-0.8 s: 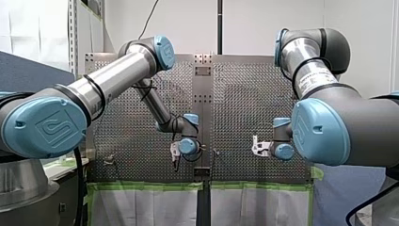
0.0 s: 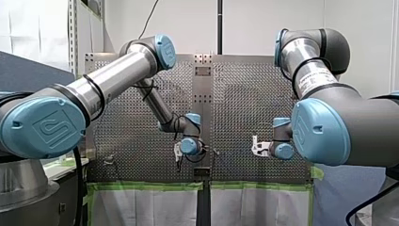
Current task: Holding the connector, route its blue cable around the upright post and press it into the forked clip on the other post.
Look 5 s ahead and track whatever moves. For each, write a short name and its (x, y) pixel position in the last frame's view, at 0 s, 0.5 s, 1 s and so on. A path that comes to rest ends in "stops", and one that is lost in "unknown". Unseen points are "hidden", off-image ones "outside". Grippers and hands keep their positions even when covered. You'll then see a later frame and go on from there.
robot's left gripper: (202, 148) (203, 154) (206, 155) (213, 155) (216, 156) (216, 156) (216, 156) (222, 150) (228, 141) (216, 127) (202, 118)

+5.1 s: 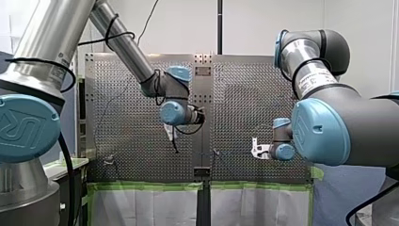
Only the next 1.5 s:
robot's left gripper: (201, 117) (193, 113) (184, 111) (174, 110)

